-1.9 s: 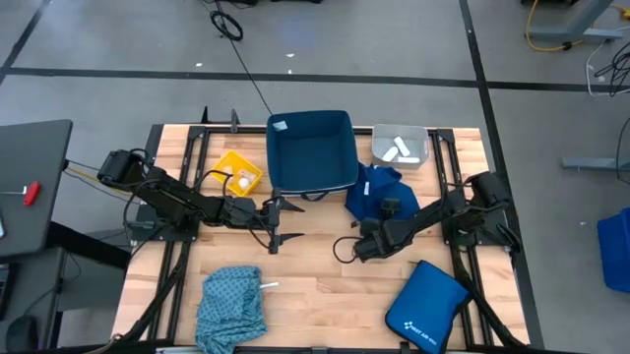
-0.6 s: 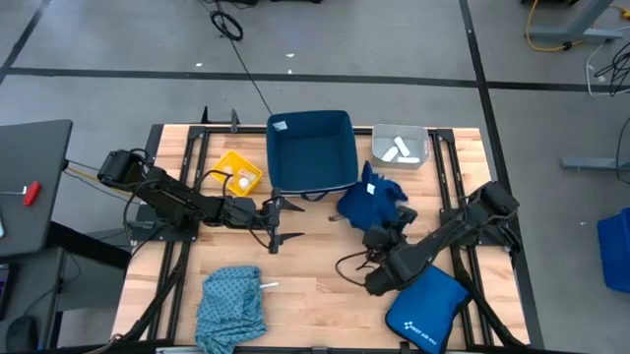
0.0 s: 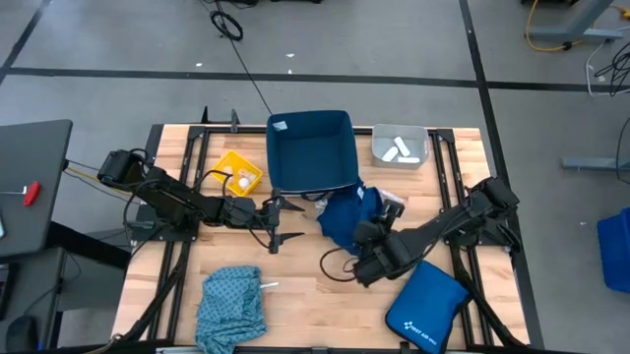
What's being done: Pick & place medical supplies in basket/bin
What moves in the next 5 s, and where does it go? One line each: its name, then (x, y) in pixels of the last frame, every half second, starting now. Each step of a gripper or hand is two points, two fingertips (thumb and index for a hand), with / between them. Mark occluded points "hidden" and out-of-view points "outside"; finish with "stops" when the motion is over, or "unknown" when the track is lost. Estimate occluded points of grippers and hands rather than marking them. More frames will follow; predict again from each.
dark blue garment: (350, 216) (350, 218) (350, 219) (350, 220) (353, 222) (349, 237) (343, 209) (343, 187) (322, 177) (299, 160) (309, 165)
robot's right gripper: (371, 220)/(371, 218) (345, 246)/(348, 230) (345, 245)/(348, 227) (341, 248)/(344, 231) (340, 243)/(340, 242) (339, 251)/(339, 250) (345, 204)/(346, 203) (345, 172)/(346, 171) (288, 184)/(289, 183) (304, 120)/(305, 119) (321, 137)/(321, 136)

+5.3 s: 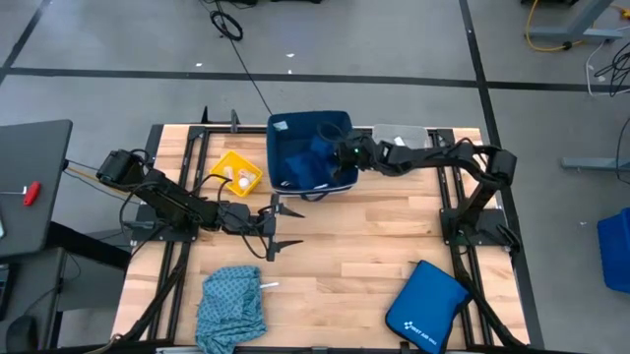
light blue patterned gown: (230, 308) (230, 308) (230, 308) (230, 308) (230, 308) (230, 308) (230, 308) (230, 308) (229, 315) (229, 321) (254, 305)
robot's left gripper: (305, 218)/(304, 241) (305, 217)/(304, 240) (304, 217)/(303, 240) (304, 218)/(303, 240) (304, 219)/(302, 242) (294, 247)/(286, 269) (256, 261)/(248, 280) (240, 267)/(234, 285) (241, 281)/(235, 300) (247, 292)/(242, 308) (257, 299)/(256, 301)
robot's right gripper: (330, 157)/(330, 156) (324, 166)/(329, 158) (313, 160)/(321, 146) (303, 179)/(306, 160) (341, 214)/(340, 198) (371, 234)/(370, 218) stops

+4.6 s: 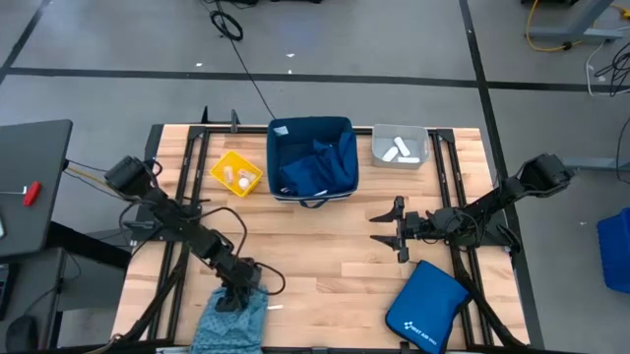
light blue patterned gown: (229, 323) (261, 301) (292, 279) (314, 244) (324, 199) (323, 169) (319, 162) (314, 163) stops
robot's left gripper: (248, 296)/(245, 306) (263, 293)/(262, 295) (283, 261)/(282, 263) (295, 232)/(294, 234) (291, 191)/(292, 194) (295, 143)/(296, 145) (299, 141)/(300, 142) (298, 146)/(300, 150) (288, 126)/(297, 140) (304, 146)/(305, 147) (315, 167)/(315, 167)

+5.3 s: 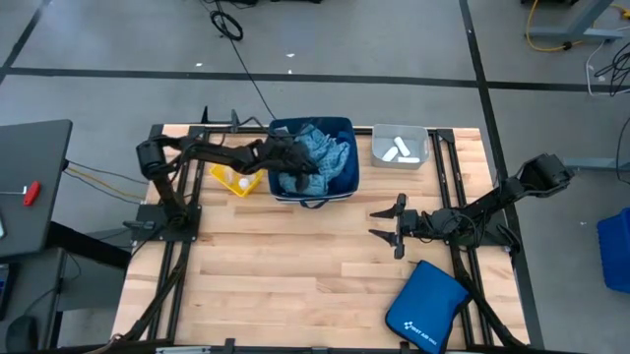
robot's left gripper: (320, 170)/(320, 171) (318, 162)/(318, 162) (280, 193)/(280, 193) (260, 222)/(260, 222) (256, 233)/(256, 233) (257, 221)/(257, 221) (260, 201)/(260, 201) (260, 190)/(260, 190) (260, 190)/(260, 191) (258, 203)/(258, 203) (248, 205)/(248, 206)
robot's right gripper: (369, 230)/(370, 216) (369, 231)/(370, 217) (372, 238)/(371, 222) (380, 244)/(376, 230) (396, 241)/(392, 229) stops

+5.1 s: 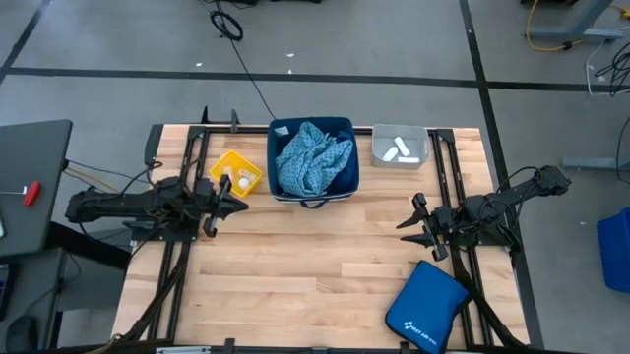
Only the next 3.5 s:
human hand: outside outside outside (0, 352)/(11, 338) (0, 348)/(6, 325) stops

